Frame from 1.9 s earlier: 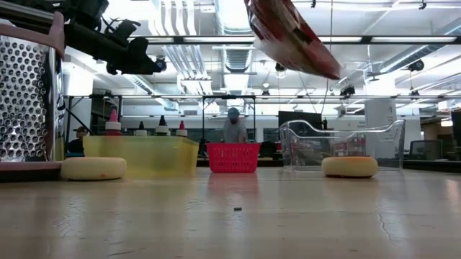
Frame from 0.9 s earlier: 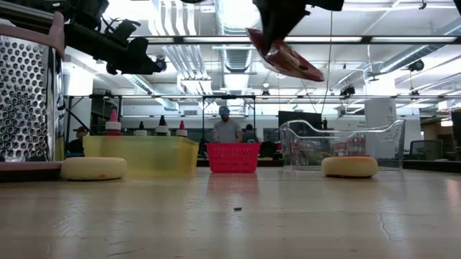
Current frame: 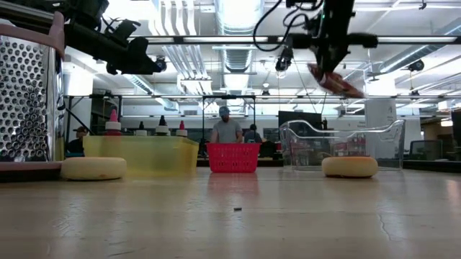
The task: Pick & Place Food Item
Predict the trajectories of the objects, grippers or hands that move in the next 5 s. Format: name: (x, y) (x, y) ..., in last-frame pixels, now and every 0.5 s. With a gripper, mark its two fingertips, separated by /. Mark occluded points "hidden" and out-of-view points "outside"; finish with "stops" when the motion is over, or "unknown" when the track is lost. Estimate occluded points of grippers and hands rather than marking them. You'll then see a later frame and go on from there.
plastic-wrapped red meat: (336, 82) (333, 113) (340, 136) (345, 153) (346, 160) stops
robot's right gripper: (322, 80)/(322, 80) (320, 109)/(320, 109) (329, 139)/(329, 139) (334, 154)/(334, 154) (335, 164)/(335, 164) (331, 165)/(332, 166) (324, 163)/(332, 165) (321, 162)/(334, 165) (317, 161)/(334, 165) (316, 161)/(332, 166) (311, 136)/(324, 142)

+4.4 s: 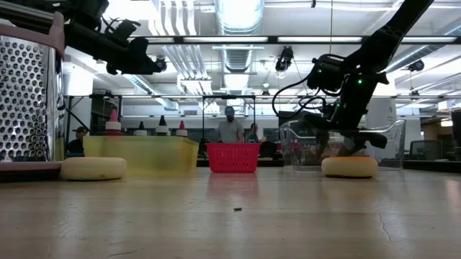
robot's right gripper: (316, 161)/(333, 166) (312, 144)/(326, 150) (301, 96)/(310, 105) outside/(278, 15) (272, 13)/(266, 30) (261, 58)/(260, 77) (263, 69)/(262, 88) (266, 130)/(273, 144) (275, 126)/(286, 135) (316, 117)/(331, 120) (324, 146)/(341, 149)

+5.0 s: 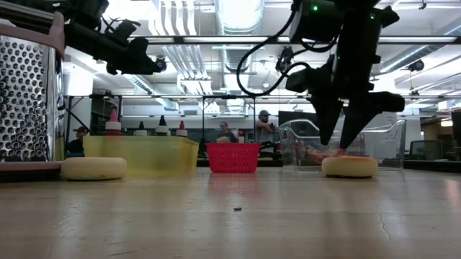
toy donut with orange icing: (349, 166) (349, 166) (349, 167) (339, 157) (311, 131) (265, 108) (246, 120) (240, 121) (234, 123) stops
robot's right gripper: (324, 146)/(341, 149) (328, 162)/(345, 164) (326, 174)/(342, 175) (330, 174)/(337, 174) (295, 133)/(301, 135) (243, 93)/(248, 95) (224, 122)/(231, 123) (213, 121)/(222, 122) (213, 122)/(226, 123) stops

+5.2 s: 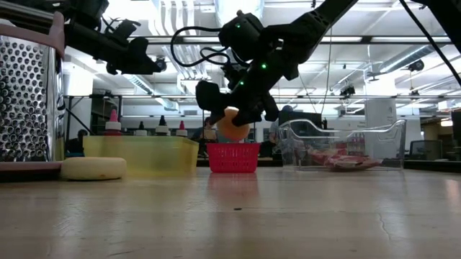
toy donut with orange icing: (233, 124) (234, 138) (234, 156) stops
robot's right gripper: (211, 122)/(230, 125) (212, 127)/(229, 130) (216, 127)/(234, 131) (217, 105)/(236, 106) (224, 75)/(243, 76) (225, 80)/(244, 81) (226, 81)/(245, 82) (275, 97)/(295, 98) (379, 84)/(408, 82) outside outside

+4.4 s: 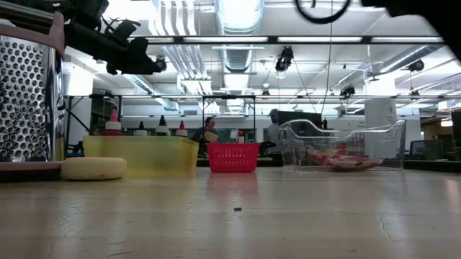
toy donut with pink icing: hidden hidden hidden hidden hidden hidden hidden hidden (341, 76) (330, 100) (317, 132)
robot's right gripper: outside outside outside outside outside outside outside outside (337, 60)/(351, 64) (286, 66)/(299, 67) (289, 81)/(301, 82)

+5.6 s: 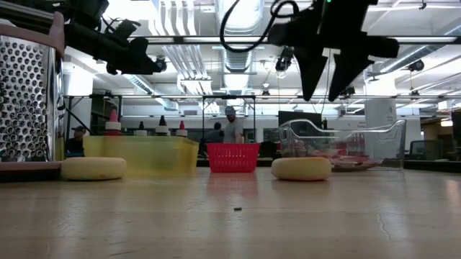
toy donut with pink icing: (301, 169) (301, 169) (301, 169) (301, 169) (301, 169) (301, 169) (298, 167) (282, 151) (256, 115) (238, 116) (233, 131)
robot's right gripper: (307, 100)/(328, 101) (303, 133)/(335, 136) (304, 159)/(337, 165) (306, 168)/(336, 174) (303, 166)/(323, 171) (306, 168)/(316, 170) (305, 167)/(314, 169) (290, 152)/(298, 154) (261, 107)/(266, 108) (243, 112)/(248, 113) (236, 127)/(242, 129)

